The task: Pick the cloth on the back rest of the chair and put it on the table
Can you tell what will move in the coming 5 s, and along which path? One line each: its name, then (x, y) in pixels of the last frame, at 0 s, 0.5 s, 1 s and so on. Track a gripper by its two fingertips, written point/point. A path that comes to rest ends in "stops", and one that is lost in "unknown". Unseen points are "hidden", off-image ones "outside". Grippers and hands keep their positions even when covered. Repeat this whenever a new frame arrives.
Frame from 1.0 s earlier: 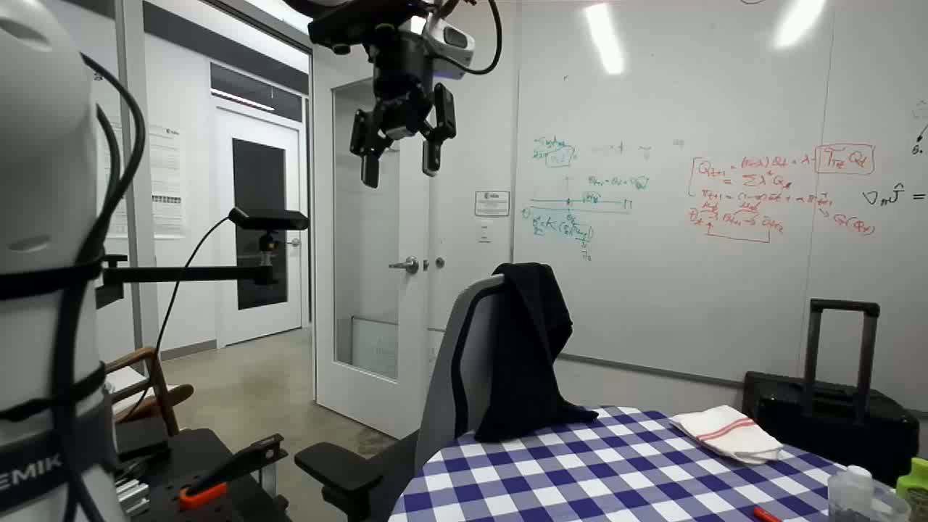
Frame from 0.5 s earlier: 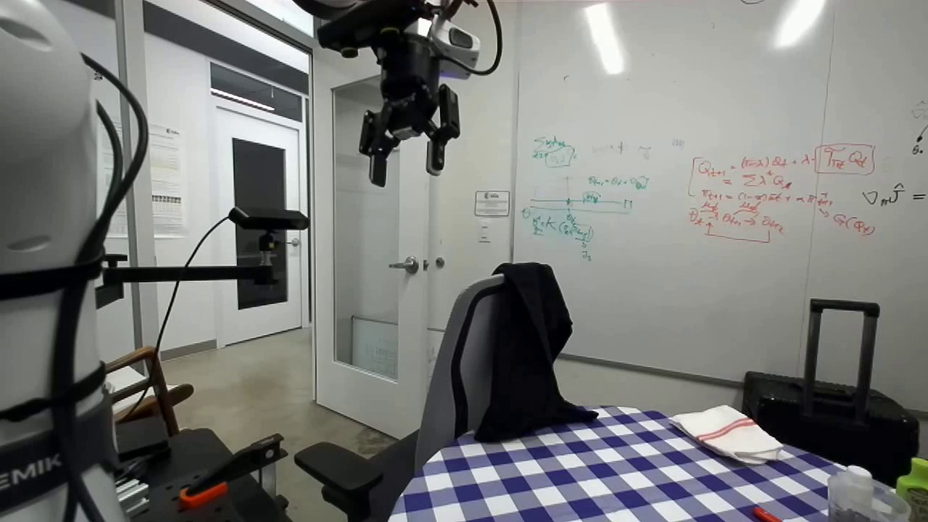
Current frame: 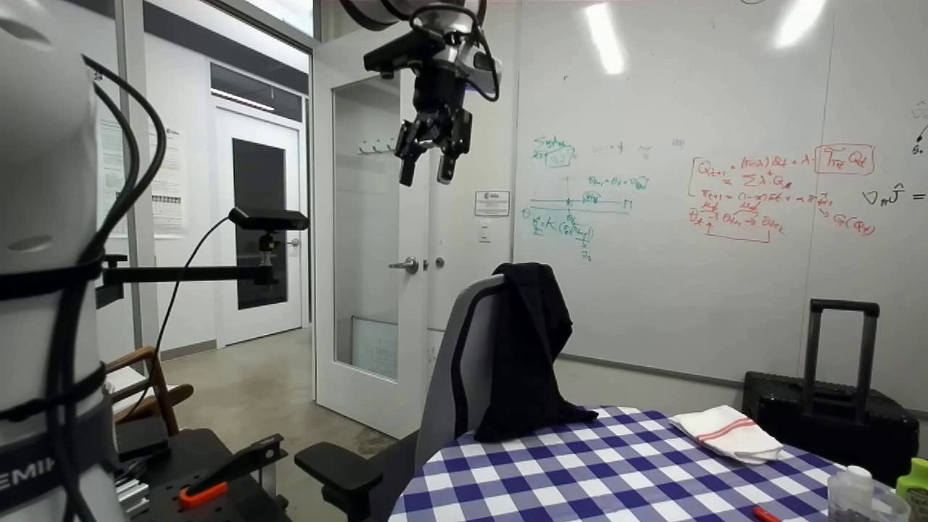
black T-shirt: (532, 354) (532, 354) (532, 354) (532, 354) (532, 354) (532, 354) (532, 354) (533, 336) (551, 299) (560, 308) (544, 349)
gripper: (445, 184)/(409, 187) (472, 201)/(451, 197) (485, 230)/(474, 224) (502, 249)/(500, 244) (499, 263)/(502, 259) (499, 275)/(504, 273) (500, 277)/(503, 276) (512, 259)/(512, 259) (542, 179)/(542, 179) (552, 167)/(551, 167) (525, 218)/(525, 218)

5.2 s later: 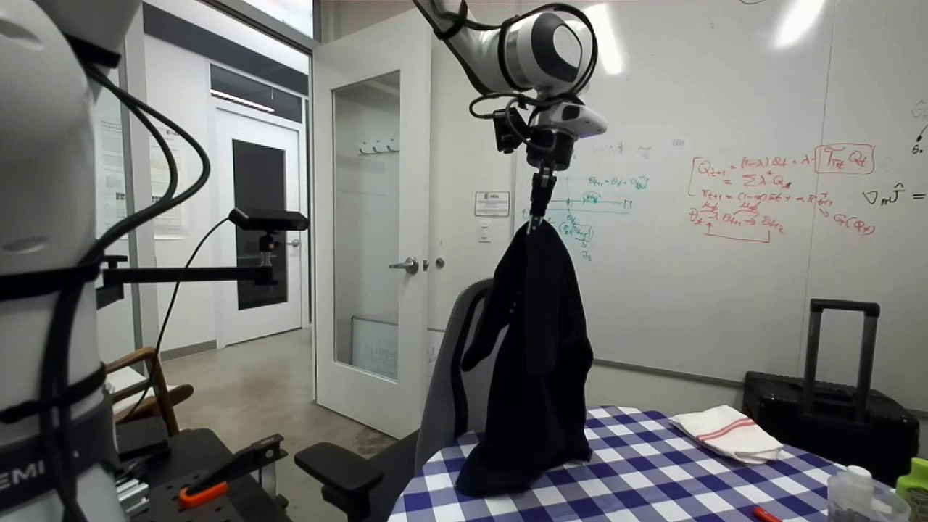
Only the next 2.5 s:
black T-shirt: (535, 364) (545, 411) (545, 490) stops
gripper: (534, 237)/(534, 237) (555, 299)/(555, 300) (581, 357)/(589, 358) (580, 340)/(594, 338) (546, 285)/(539, 287) (536, 257)/(507, 262)

